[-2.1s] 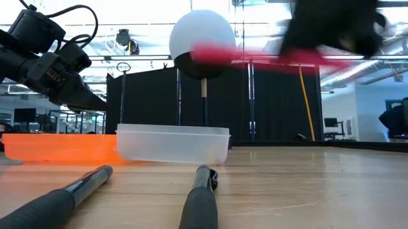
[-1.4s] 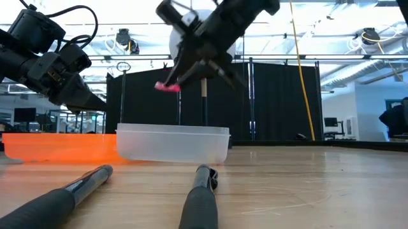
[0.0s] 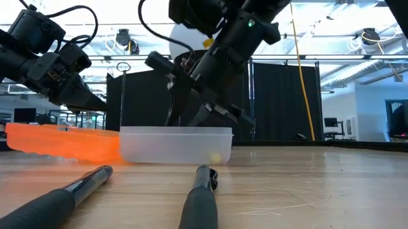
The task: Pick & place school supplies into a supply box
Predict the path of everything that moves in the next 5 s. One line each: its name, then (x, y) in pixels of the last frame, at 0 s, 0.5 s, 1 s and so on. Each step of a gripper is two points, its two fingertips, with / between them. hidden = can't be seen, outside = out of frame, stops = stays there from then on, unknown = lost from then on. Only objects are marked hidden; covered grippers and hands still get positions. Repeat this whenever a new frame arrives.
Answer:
robot's left gripper: (111, 107)/(110, 106) (111, 107)/(110, 106) (110, 110)/(109, 109) (115, 108)/(114, 108) (119, 100)/(119, 99) (117, 102)/(117, 101) (103, 85)/(103, 85) (65, 23)/(65, 23) outside (13, 23)/(13, 23) (23, 128)/(77, 118)
robot's right gripper: (168, 139)/(180, 145) (166, 74)/(179, 85) outside (268, 16)/(268, 17) (306, 30)/(306, 30) (314, 54)/(314, 54) (314, 49)/(314, 49) (315, 54)/(315, 54) (316, 61)/(316, 61) (314, 49)/(314, 49) (314, 34)/(314, 34)

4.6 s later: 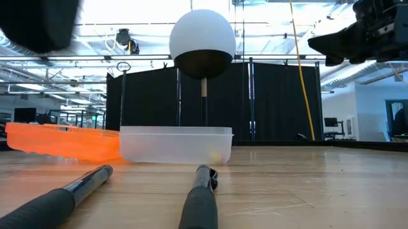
black pen with rubber grip: (57, 200) (57, 200) (57, 200) (57, 200) (50, 199) (131, 151) (167, 87) (179, 103) (180, 126) hidden hidden
robot's left gripper: (59, 47)/(59, 47) outside/(66, 134) (26, 190)/(104, 181) (23, 220)/(109, 212) outside (140, 154)/(147, 153) (159, 66)/(163, 65) (181, 109)/(185, 109) (171, 133)/(175, 133) (169, 136)/(179, 138) (180, 114)/(189, 115)
robot's right gripper: (314, 46)/(314, 46) (314, 31)/(314, 31) (314, 31)/(314, 31) (314, 33)/(314, 33) (313, 33)/(313, 33) (313, 33)/(313, 33) (314, 38)/(314, 38) (314, 42)/(314, 42) (314, 42)/(314, 42) (314, 43)/(314, 43) (314, 46)/(314, 46)

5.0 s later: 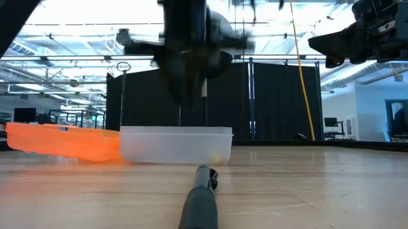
robot's left gripper: (180, 114)/(189, 115) outside outside (95, 10)/(95, 10) (73, 32)/(73, 32) (98, 45)/(97, 45) (97, 77)/(95, 77) (95, 86)/(94, 86) (100, 59)/(99, 59) (102, 58)/(101, 58) (102, 61)/(101, 62)
robot's right gripper: (314, 46)/(314, 46) (319, 32)/(319, 32) (318, 40)/(318, 40) (318, 43)/(318, 43) (319, 62)/(319, 62) (300, 26)/(300, 26) outside outside outside (214, 65)/(272, 99) (203, 97)/(249, 118)

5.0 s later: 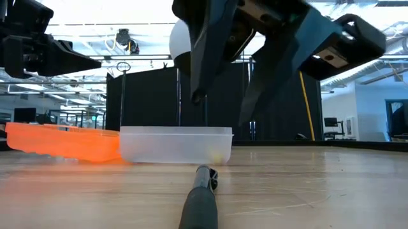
black pen with rubber grip: (200, 198) (199, 199) (180, 199) (298, 188) (338, 177) (338, 177) (322, 163) (249, 68) (182, 95) hidden hidden
robot's left gripper: (102, 61)/(101, 62) (101, 70)/(100, 70) (101, 70)/(100, 71) (101, 70)/(100, 70) (101, 70)/(100, 70) (101, 70)/(100, 70) (101, 70)/(100, 70) (101, 70)/(100, 70) (101, 70)/(100, 71) (100, 75)/(99, 75) (100, 75)/(99, 75)
robot's right gripper: (203, 97)/(249, 118) (208, 156)/(252, 172) outside outside outside outside (307, 167)/(310, 167) (245, 80)/(249, 82) (176, 93)/(179, 95) (197, 147)/(199, 148) (189, 131)/(201, 138)

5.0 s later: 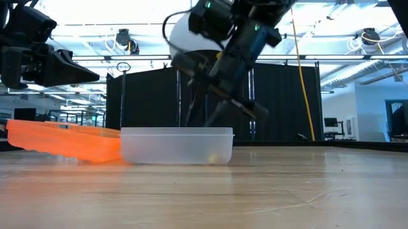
robot's left gripper: (100, 75)/(99, 75) (101, 78)/(101, 79) (101, 68)/(100, 69) outside outside outside (85, 45)/(84, 45) (81, 57)/(81, 57) (69, 43)/(69, 43) (78, 47)/(74, 46) (79, 47)/(74, 46)
robot's right gripper: (189, 131)/(201, 138) (201, 25)/(205, 30) (240, 44)/(240, 44) outside (300, 22)/(300, 22) (330, 17)/(330, 17) (334, 38)/(334, 38) (332, 59)/(332, 59) stops

